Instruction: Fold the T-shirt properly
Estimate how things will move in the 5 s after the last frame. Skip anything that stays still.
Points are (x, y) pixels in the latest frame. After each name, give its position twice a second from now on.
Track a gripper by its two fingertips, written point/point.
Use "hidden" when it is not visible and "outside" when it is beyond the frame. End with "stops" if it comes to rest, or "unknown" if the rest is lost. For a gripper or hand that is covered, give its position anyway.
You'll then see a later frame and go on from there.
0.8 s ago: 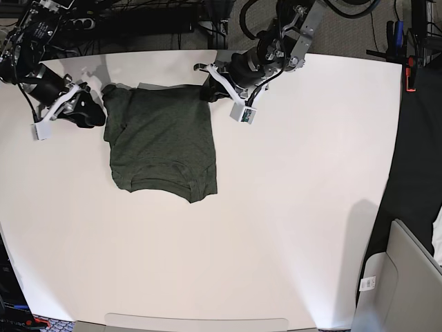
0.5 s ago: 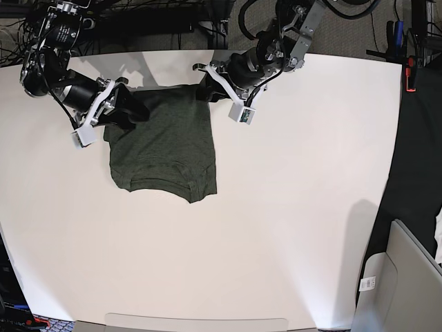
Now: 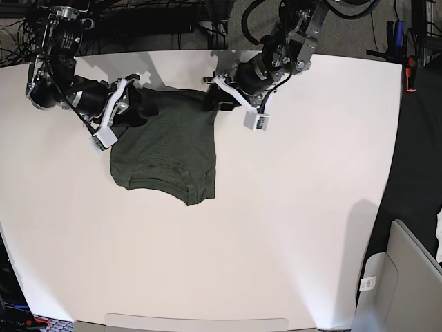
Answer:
dark green T-shirt: (162, 142) (163, 145) (163, 145) (159, 150) (154, 156) (151, 160) stops
robot's left gripper: (222, 104)/(210, 103) (268, 112)/(256, 114) (269, 112)/(256, 114) (298, 126)/(286, 129) (308, 124)/(296, 128) (321, 120)/(308, 124) (337, 74)/(326, 79) (354, 23)/(346, 26) (330, 1)/(323, 3) outside outside
robot's right gripper: (156, 106)/(146, 115) (146, 112)/(139, 117) (162, 101)/(155, 108) (181, 99)/(174, 107) (156, 120)/(148, 128) (141, 125)/(133, 133) (43, 95)/(35, 99) (21, 18)/(14, 20) outside outside (155, 6)/(150, 7)

